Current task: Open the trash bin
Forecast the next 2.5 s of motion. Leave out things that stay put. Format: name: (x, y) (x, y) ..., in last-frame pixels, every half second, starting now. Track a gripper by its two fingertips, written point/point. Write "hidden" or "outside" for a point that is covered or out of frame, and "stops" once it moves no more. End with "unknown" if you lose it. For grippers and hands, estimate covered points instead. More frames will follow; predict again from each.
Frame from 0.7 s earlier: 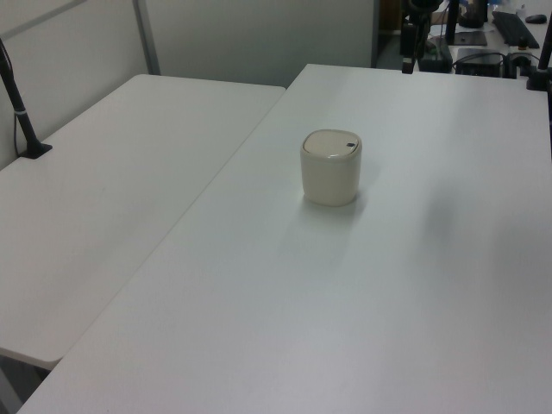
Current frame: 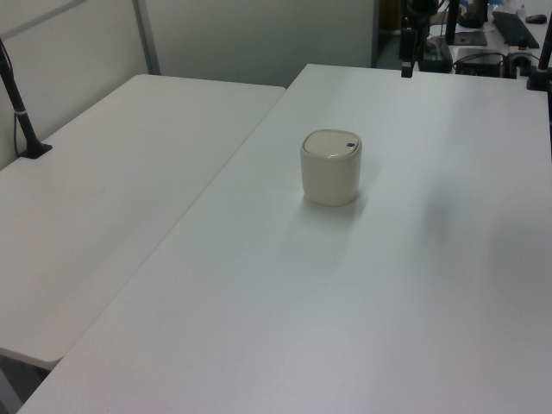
cream bin lid: (330, 143) (330, 143) (330, 143) (329, 143) (322, 137) (310, 121)
gripper: (418, 62)/(407, 77) (411, 75)/(407, 84) (368, 101)/(368, 101) (339, 144)/(339, 145) (335, 137)/(335, 137) (391, 79)/(385, 88)

